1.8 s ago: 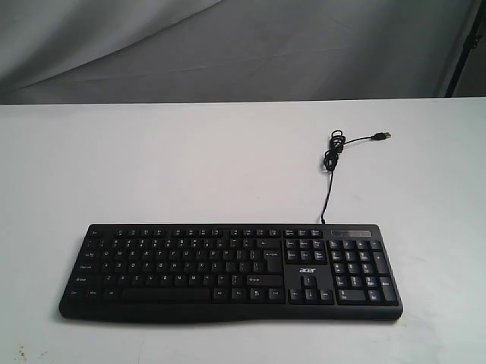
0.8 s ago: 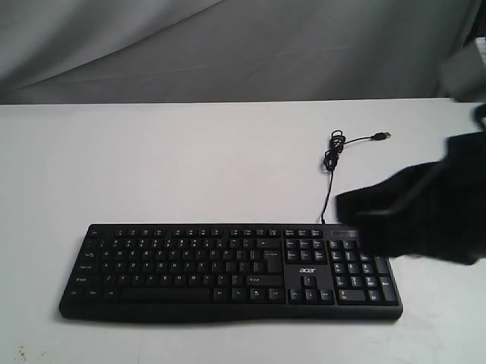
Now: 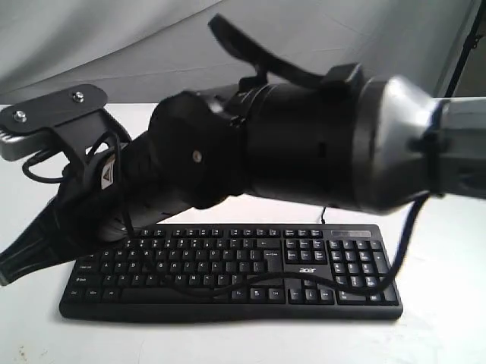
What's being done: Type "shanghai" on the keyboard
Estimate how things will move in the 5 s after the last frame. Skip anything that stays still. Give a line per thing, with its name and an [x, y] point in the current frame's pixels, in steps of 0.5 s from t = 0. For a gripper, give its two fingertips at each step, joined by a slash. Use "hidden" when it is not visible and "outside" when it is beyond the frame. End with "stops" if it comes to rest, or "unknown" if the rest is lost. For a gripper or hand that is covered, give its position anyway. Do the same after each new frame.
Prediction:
robot's right gripper: [54, 234]/[54, 234] [77, 245]/[77, 245] [100, 253]/[100, 253] [104, 260]/[104, 260] [109, 258]/[109, 258] [112, 260]/[112, 260] [115, 264]/[115, 264] [112, 255]/[112, 255] [166, 249]/[166, 249] [166, 258]/[166, 258] [168, 265]/[168, 265]

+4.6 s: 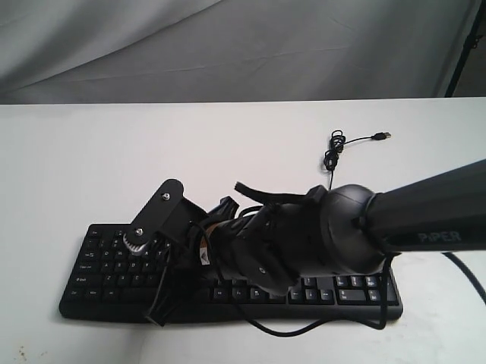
robot's right gripper: [166, 260]/[166, 260] [168, 265]/[168, 265] [168, 267]/[168, 267] [143, 242]/[143, 242] [89, 245]/[89, 245] [84, 252]/[84, 252] [97, 266]/[97, 266] [100, 265]/[100, 265] [103, 259]/[103, 259] [166, 247]/[166, 247] [173, 271]/[173, 271]

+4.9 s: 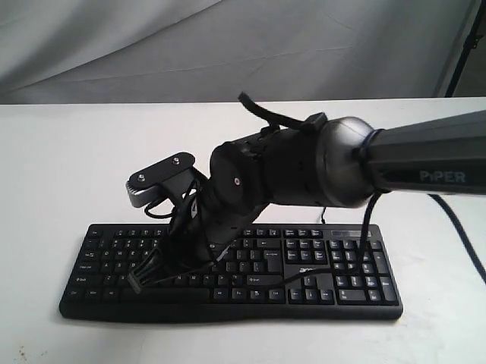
robot's right gripper: [173, 267]/[173, 267] [173, 272]/[173, 272] [172, 279]/[172, 279] [171, 278]/[171, 278] [147, 255]/[147, 255] [153, 260]/[153, 260] [152, 257]/[152, 257] [153, 259]/[153, 259] [156, 266]/[156, 266] [149, 271]/[149, 271] [148, 252]/[148, 252]

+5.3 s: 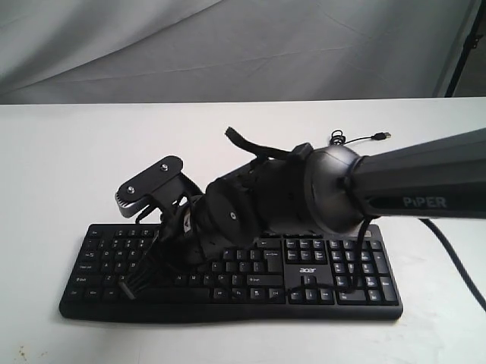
robot's right gripper: [161, 257]/[161, 257] [165, 257]/[165, 257] [169, 267]/[169, 267] [169, 266]/[169, 266] [105, 257]/[105, 257] [91, 262]/[91, 262] [90, 258]/[90, 258] [95, 265]/[95, 265] [96, 267]/[96, 267] [137, 236]/[137, 236] [187, 237]/[187, 237]

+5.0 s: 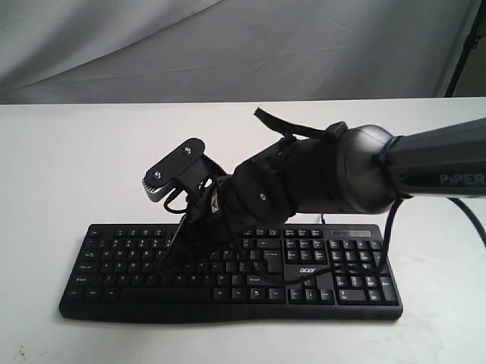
robot's right gripper: [187, 237]/[187, 237] [197, 245]/[197, 245] [198, 245]/[198, 245] [198, 248]/[198, 248] [199, 247]/[199, 247] [248, 210]/[248, 210] [275, 210]/[275, 210] [443, 164]/[443, 164] outside outside outside

